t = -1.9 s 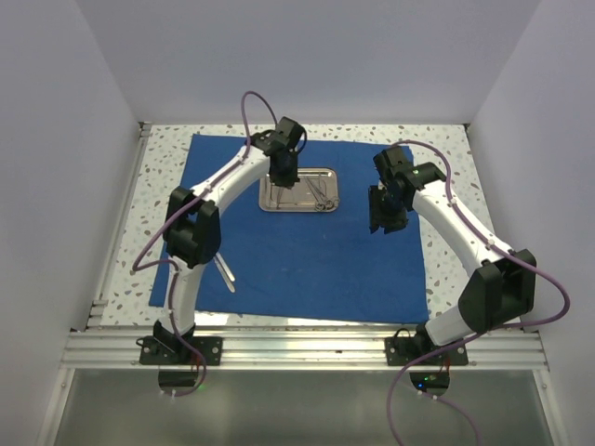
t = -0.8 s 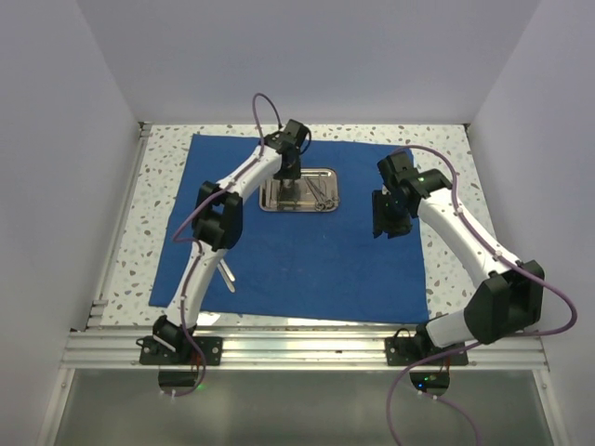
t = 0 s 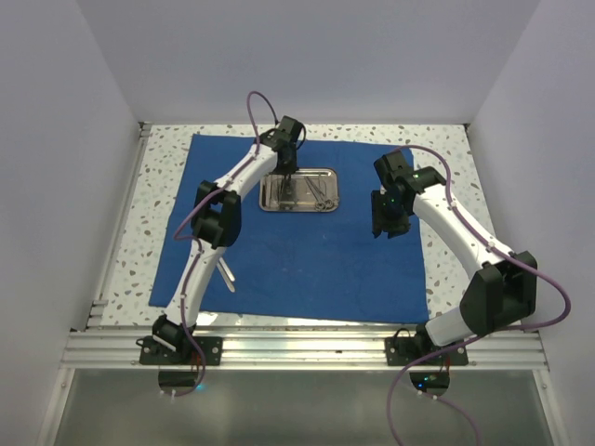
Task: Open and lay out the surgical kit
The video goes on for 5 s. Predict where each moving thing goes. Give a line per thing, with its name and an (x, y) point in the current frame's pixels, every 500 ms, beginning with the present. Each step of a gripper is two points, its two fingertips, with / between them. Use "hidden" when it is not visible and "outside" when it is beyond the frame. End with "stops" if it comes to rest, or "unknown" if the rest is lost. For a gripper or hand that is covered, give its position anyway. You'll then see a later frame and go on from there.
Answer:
long steel tweezers: (284, 198) (284, 198) (284, 198) (284, 198) (283, 196) (284, 195) (286, 195) (291, 241) (294, 267) stops
flat steel scalpel handle: (282, 190) (284, 189) (298, 182) (303, 180) (303, 180) (303, 180) (303, 180) hidden hidden hidden (303, 180)
robot's left gripper: (286, 174)/(289, 174) (287, 173)/(287, 173) (290, 149)/(290, 149) (283, 162)/(292, 161) (282, 181)/(289, 181) (286, 182)/(286, 182) (288, 182)/(288, 182) (289, 247)/(301, 246) (299, 195)/(323, 194) (286, 179)/(304, 178) (294, 177)/(311, 176)
robot's right gripper: (376, 235)/(388, 236) (378, 243)/(388, 243) (376, 245)/(385, 245) (376, 247)/(384, 248) (377, 249)/(385, 249) (375, 251)/(383, 251) (372, 248)/(378, 248) (373, 262)/(379, 262) (372, 259)/(379, 259) (379, 249)/(386, 250) (384, 252)/(391, 252)

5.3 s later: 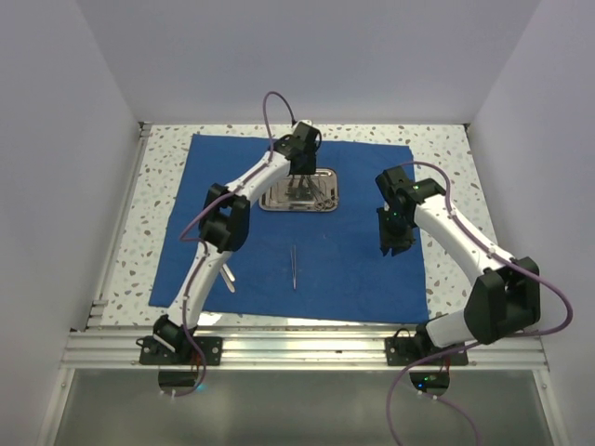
flat steel scalpel handle: (303, 180) (302, 180) (299, 177) (286, 173) (253, 220) (235, 265) (239, 269) stops
robot's left gripper: (295, 171)/(309, 171) (301, 172)/(302, 172) (303, 170)/(303, 170) (299, 140)/(299, 140) (248, 210)/(248, 210) (228, 254)/(230, 254) (232, 207)/(263, 204) (269, 187)/(289, 189) (275, 184)/(289, 185) (280, 188)/(286, 188) (289, 186)/(289, 186)
robot's right gripper: (385, 253)/(392, 253) (385, 252)/(392, 252) (383, 252)/(388, 251) (381, 251)/(384, 251) (376, 249)/(379, 249) (374, 252)/(378, 252) (362, 250)/(394, 251) (367, 244)/(399, 245) (370, 246)/(403, 247) stops

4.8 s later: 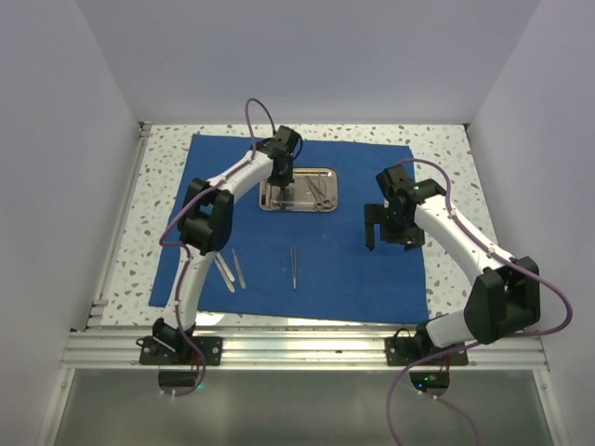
thin steel tweezers: (283, 197) (284, 196) (291, 240) (287, 261) stops
thin steel tweezers: (271, 190) (271, 190) hidden (271, 190) (271, 190) (271, 190) (270, 190) (269, 190) (278, 202) (279, 243) (278, 253)
robot's left gripper: (284, 187)/(284, 187) (289, 192)/(289, 192) (292, 238)/(292, 238) (287, 249)/(302, 248) (266, 167)/(279, 165) (261, 180)/(272, 180) (265, 189)/(270, 189) (269, 187)/(269, 187) (274, 193)/(274, 193) (276, 253)/(291, 252) (265, 228)/(288, 225)
robot's right gripper: (372, 248)/(404, 248) (369, 249)/(401, 249) (365, 253)/(396, 253) (366, 255)/(397, 255) (363, 241)/(395, 244) (360, 222)/(392, 225) (359, 223)/(390, 226) (358, 222)/(390, 226) (346, 192)/(377, 196) (340, 196)/(370, 200) (319, 183)/(337, 185)

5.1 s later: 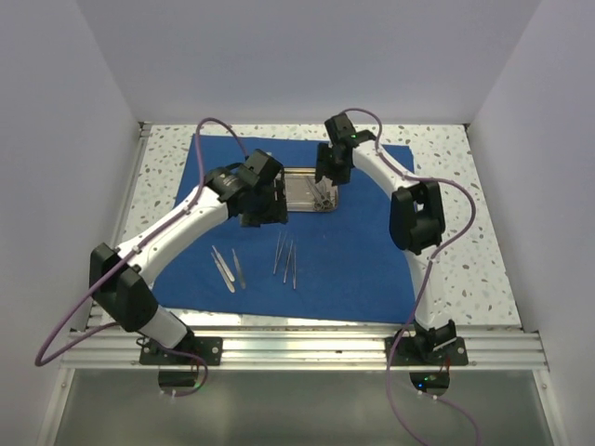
ring-handled steel forceps: (322, 194) (322, 194) (326, 196) (334, 200) (342, 223) (352, 266) (355, 279) stops
robot's left gripper: (262, 224)/(285, 221) (239, 231)/(262, 229) (229, 243)/(251, 239) (227, 240)/(249, 236) (221, 231)/(254, 228) (211, 209)/(246, 206) (224, 213)/(257, 213) (222, 215)/(255, 215) (214, 219)/(248, 219) (212, 221)/(246, 221) (212, 222)/(245, 222)
robot's right gripper: (317, 182)/(332, 184) (314, 193)/(324, 193) (322, 193)/(323, 193) (323, 186)/(324, 186) (350, 236)/(351, 236) (334, 257)/(362, 260) (302, 183)/(324, 186) (304, 186)/(321, 189) (302, 195)/(318, 197) (310, 209)/(325, 210) (307, 205)/(323, 207)

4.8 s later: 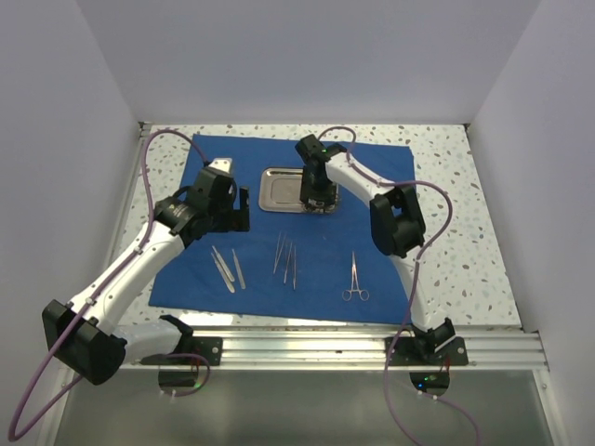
steel surgical scissors: (322, 195) (322, 195) (320, 195) (312, 197) (311, 197) (311, 197) (311, 197) (311, 197) (310, 197) (325, 195) (348, 220)
ring-handled steel forceps: (319, 194) (318, 194) (313, 194) (294, 196) (294, 196) (294, 196) (294, 196) (292, 194) stops
robot's left gripper: (212, 221)/(245, 222) (210, 225)/(243, 225) (209, 227)/(242, 228) (210, 227)/(243, 227) (214, 229)/(246, 230) (213, 231)/(245, 231) (216, 233)/(248, 232) (216, 234)/(248, 233) (214, 233)/(245, 233) (213, 232)/(246, 232) (227, 215)/(259, 217)
robot's right gripper: (308, 206)/(323, 207) (312, 206)/(320, 207) (308, 206)/(316, 207) (301, 209)/(301, 209) (302, 207)/(327, 208) (316, 194)/(340, 193) (307, 189)/(330, 186) (302, 193)/(317, 191) (309, 193)/(309, 193) (314, 190)/(314, 189) (348, 216)/(349, 216)

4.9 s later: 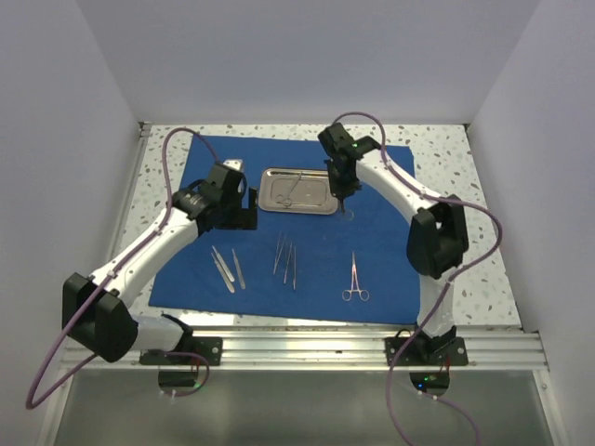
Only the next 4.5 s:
steel surgical scissors: (342, 202) (364, 273) (366, 278) stops
ring-handled steel forceps: (289, 192) (289, 192) (289, 192) (289, 192) (289, 192) (291, 192) (299, 193) (326, 225) (359, 277) (375, 301)
robot's left gripper: (220, 222)/(252, 223) (250, 189)/(280, 192) (267, 188)/(294, 192) (289, 176)/(314, 180) (293, 176)/(304, 177) (299, 176)/(299, 176) (312, 179)/(312, 179) (319, 188)/(319, 188) (369, 267)/(370, 267) (350, 253)/(383, 250)
robot's right gripper: (341, 197)/(341, 197) (361, 267)/(364, 266) (351, 261)/(384, 261) (360, 267)/(394, 267) (362, 268)/(396, 269) (362, 268)/(396, 269) (364, 265)/(398, 267) (369, 247)/(405, 250) (381, 255)/(418, 256) (386, 251)/(423, 251)

